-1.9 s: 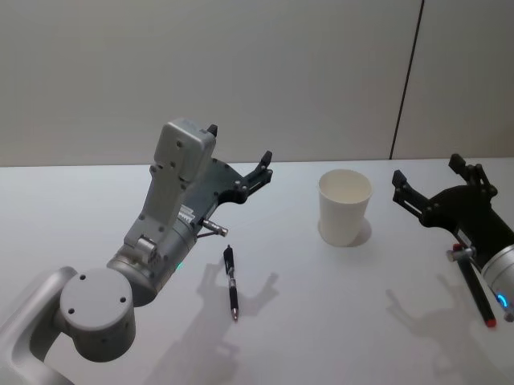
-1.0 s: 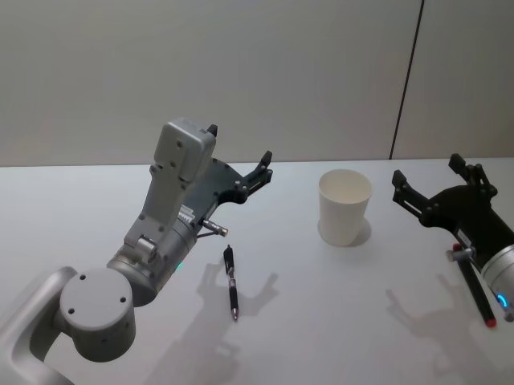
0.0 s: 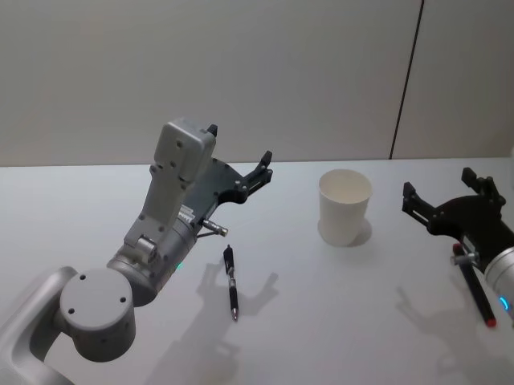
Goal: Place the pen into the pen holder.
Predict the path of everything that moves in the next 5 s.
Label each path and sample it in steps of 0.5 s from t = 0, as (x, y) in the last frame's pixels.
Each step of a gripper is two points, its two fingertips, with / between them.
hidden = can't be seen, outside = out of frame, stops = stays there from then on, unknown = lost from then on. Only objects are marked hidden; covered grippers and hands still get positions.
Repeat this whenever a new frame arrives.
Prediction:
robot's right gripper: (404, 190)/(460, 175) (415, 197)/(470, 183) (422, 207)/(476, 195) (430, 218)/(483, 209) (439, 226)/(491, 218) (446, 234)/(498, 228) (448, 244)/(498, 239) (443, 252)/(492, 247) (438, 257)/(486, 252) (443, 257)/(472, 255) (452, 258)/(462, 257)

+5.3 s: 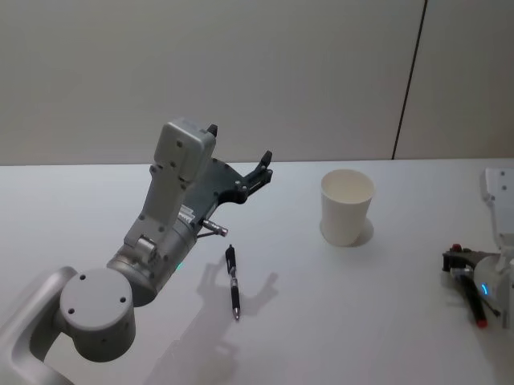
black marker with red ends: (469, 285) (467, 257) (464, 217) (454, 176) (437, 136) (417, 111) (397, 105) (377, 99) (375, 110) (372, 121) (367, 133)
robot's right gripper: (452, 255)/(461, 255) (451, 225)/(460, 225) (449, 181)/(458, 181) (441, 138)/(451, 137) (427, 93)/(437, 92) (402, 58)/(413, 56) (374, 51)/(384, 47) (367, 59)/(377, 55) (371, 67)/(381, 64) (365, 81)/(375, 78) (359, 93)/(368, 91)

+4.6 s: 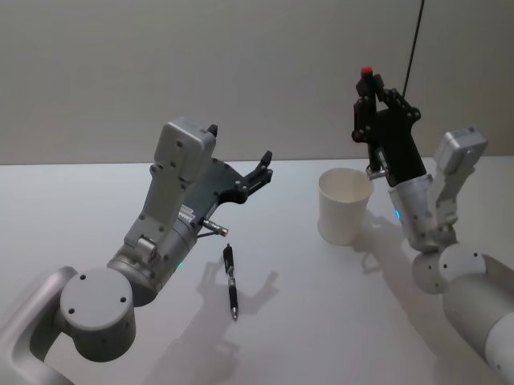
black marker with red ends: (372, 124) (366, 135) (363, 139) (360, 137) (359, 134) (339, 173) (334, 190) stops
robot's right gripper: (364, 83)/(373, 80) (358, 95)/(367, 92) (353, 102)/(363, 99) (350, 100)/(359, 97) (349, 96)/(359, 93) (343, 95)/(363, 88) (331, 98)/(373, 84) (334, 98)/(386, 81) (338, 98)/(389, 81) (347, 101)/(398, 83) (367, 103)/(421, 84)

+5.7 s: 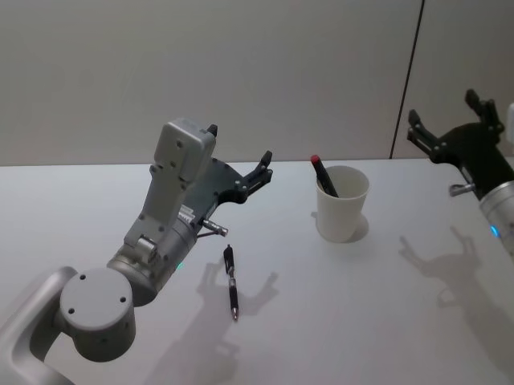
robot's left gripper: (213, 135)/(265, 161) (213, 135)/(265, 161) (213, 135)/(265, 161) (212, 136)/(263, 163) (191, 141)/(243, 165) (185, 154)/(236, 173) (195, 182)/(244, 198) (198, 217)/(247, 229) (197, 247)/(245, 256) (197, 261)/(245, 270) (200, 268)/(247, 278)
robot's right gripper: (411, 117)/(466, 96) (435, 130)/(491, 107) (454, 139)/(510, 115) (460, 141)/outside stops

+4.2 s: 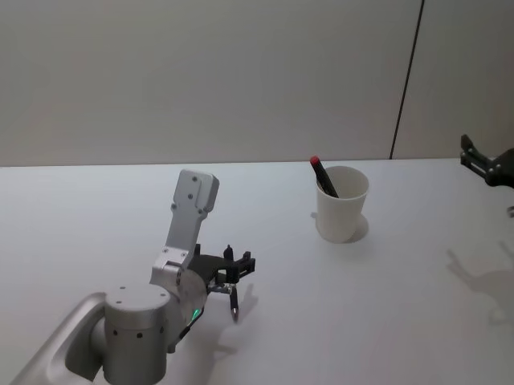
black and silver ballpoint pen: (231, 282) (231, 282) (231, 282) (231, 282) (231, 282) (232, 282) (233, 283) (235, 283) (227, 277) (215, 251) (213, 222)
robot's left gripper: (197, 253)/(245, 262) (198, 263)/(245, 272) (202, 271)/(249, 281) (208, 278)/(254, 288) (209, 282)/(255, 292) (217, 287)/(249, 293) (227, 295)/(236, 296) (228, 298)/(234, 300) (219, 294)/(225, 295) (207, 265)/(213, 267) (201, 239)/(208, 241)

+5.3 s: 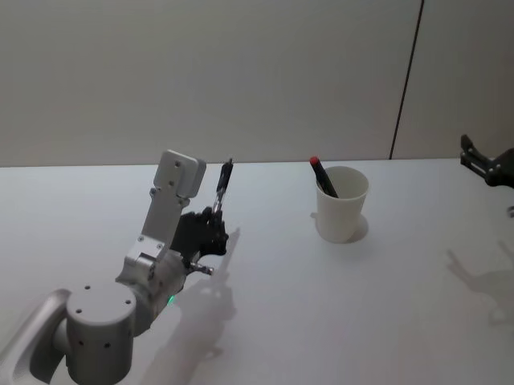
black and silver ballpoint pen: (218, 203) (242, 179) (267, 164) (296, 164) (320, 172) (342, 174) (360, 180) (371, 187) (382, 194) (385, 196) (386, 196)
robot's left gripper: (208, 220)/(214, 222) (230, 196)/(237, 199) (252, 184)/(259, 188) (281, 181)/(287, 185) (306, 185)/(312, 190) (326, 187)/(331, 192) (346, 195)/(351, 201) (360, 205)/(365, 211) (365, 207)/(370, 214) stops
robot's right gripper: (463, 142)/outside (463, 142)/outside (463, 142)/outside (463, 142)/outside (463, 142)/outside (463, 142)/outside (463, 142)/outside (463, 142)/outside (463, 142)/outside (465, 144)/outside (481, 158)/outside

